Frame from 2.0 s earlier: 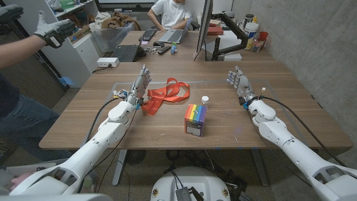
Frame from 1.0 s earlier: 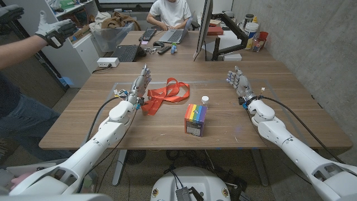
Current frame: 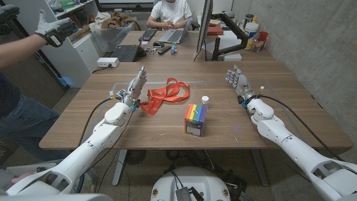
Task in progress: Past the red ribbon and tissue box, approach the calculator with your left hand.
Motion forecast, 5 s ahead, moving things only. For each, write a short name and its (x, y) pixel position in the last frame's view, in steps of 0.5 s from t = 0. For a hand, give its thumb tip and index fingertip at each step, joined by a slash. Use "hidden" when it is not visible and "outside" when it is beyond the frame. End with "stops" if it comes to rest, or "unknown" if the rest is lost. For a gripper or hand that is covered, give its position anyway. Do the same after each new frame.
left robot hand: (143, 66)/(144, 70) (141, 66)/(142, 69) (137, 65)/(138, 68) (132, 65)/(133, 66) (127, 64)/(128, 64) (123, 63)/(125, 63) (118, 63)/(123, 62) (115, 63)/(122, 61) (112, 63)/(120, 62) stops
gloved human hand on the left: (13, 6)/(19, 8) (8, 3)/(14, 6) (3, 1)/(9, 3) outside outside outside outside outside outside outside outside

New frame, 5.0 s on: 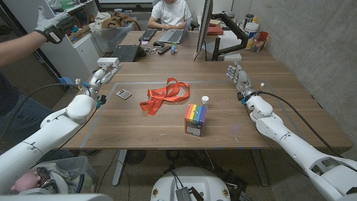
left robot hand: (110, 63)/(121, 65) (110, 63)/(122, 65) (110, 64)/(122, 67) (110, 65)/(121, 68) (111, 66)/(121, 70) (112, 68)/(122, 72) (113, 69)/(123, 73) (114, 71)/(124, 75) (115, 72)/(125, 76) (116, 73)/(126, 77) (119, 74)/(129, 79)
gloved human hand on the left: outside outside outside outside outside outside outside (2, 10)/(9, 5) (5, 12)/(11, 7) (9, 14)/(15, 9) (13, 17)/(18, 11)

